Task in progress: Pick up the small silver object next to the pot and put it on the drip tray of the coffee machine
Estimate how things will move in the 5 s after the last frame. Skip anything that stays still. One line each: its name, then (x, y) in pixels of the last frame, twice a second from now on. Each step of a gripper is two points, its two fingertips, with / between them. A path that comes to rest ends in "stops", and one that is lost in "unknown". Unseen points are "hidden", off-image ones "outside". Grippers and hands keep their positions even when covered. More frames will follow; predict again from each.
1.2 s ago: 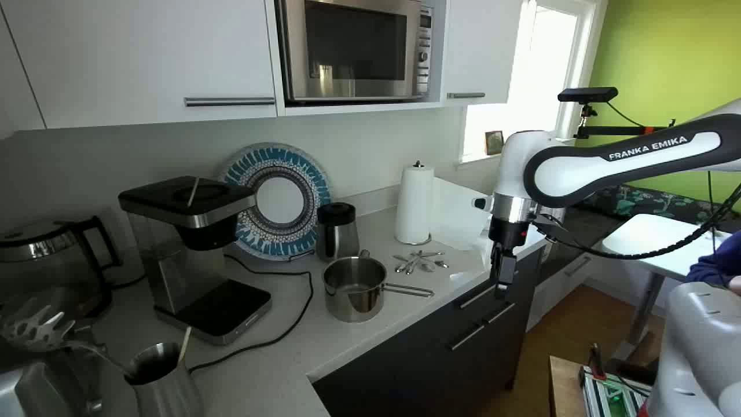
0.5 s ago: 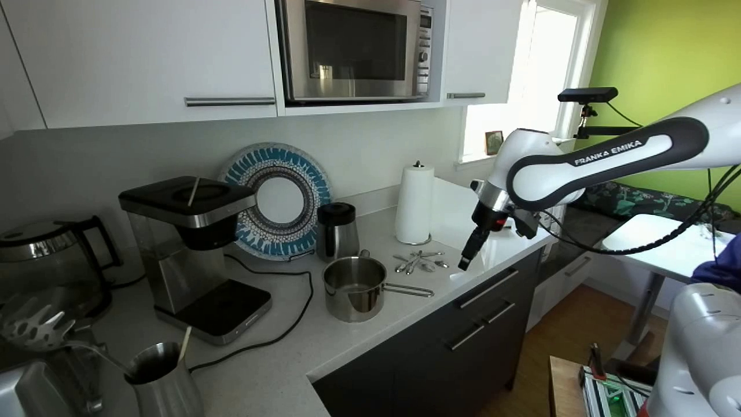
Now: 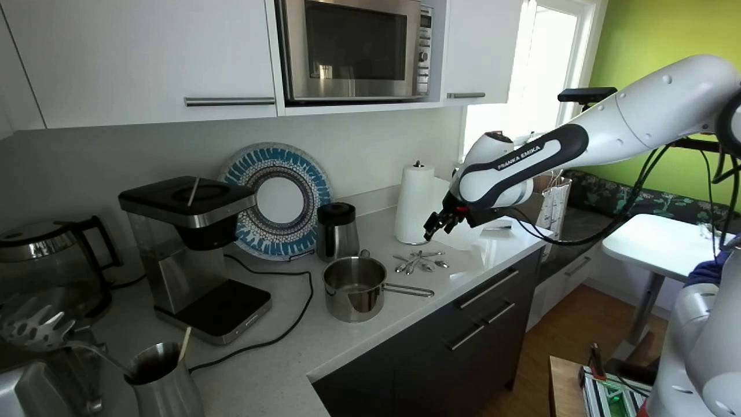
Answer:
small silver cup: (364, 255) (364, 255) (364, 255) (364, 255) (364, 255) (364, 255) (364, 255) (363, 255) (362, 255) (356, 243) (352, 231)
gripper: (446, 231)/(427, 239) (444, 231)/(424, 237) (423, 235)/(399, 234) (397, 248)/(371, 242) (391, 252)/(366, 244) (377, 255)/(354, 246) (372, 267)/(350, 258) (366, 266)/(357, 263) (363, 263)/(353, 260) (359, 249)/(348, 246) (357, 228)/(347, 226)

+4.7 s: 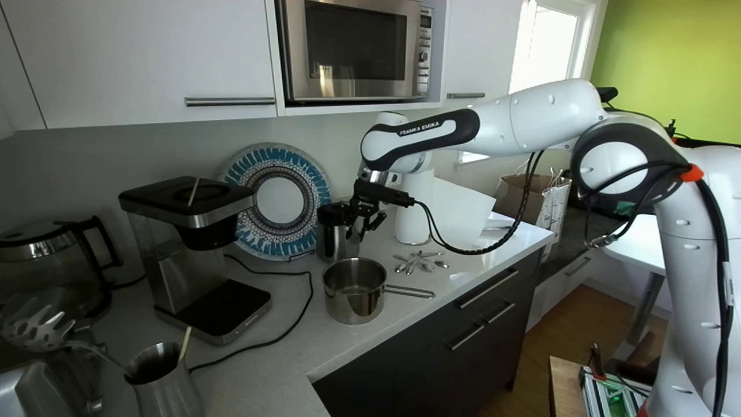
small silver cup: (354, 237) (350, 228) (315, 244) (287, 263) (280, 285) (279, 307) (277, 298) (267, 289) (257, 298) (251, 304) (250, 304)
gripper: (360, 240)/(349, 238) (358, 228)/(347, 226) (318, 244)/(307, 242) (287, 267)/(275, 268) (285, 277)/(274, 279) (282, 307)/(272, 313) (279, 291)/(272, 301) (269, 282)/(262, 292) (256, 288)/(249, 298) (252, 299)/(245, 310) (256, 289)/(241, 314)

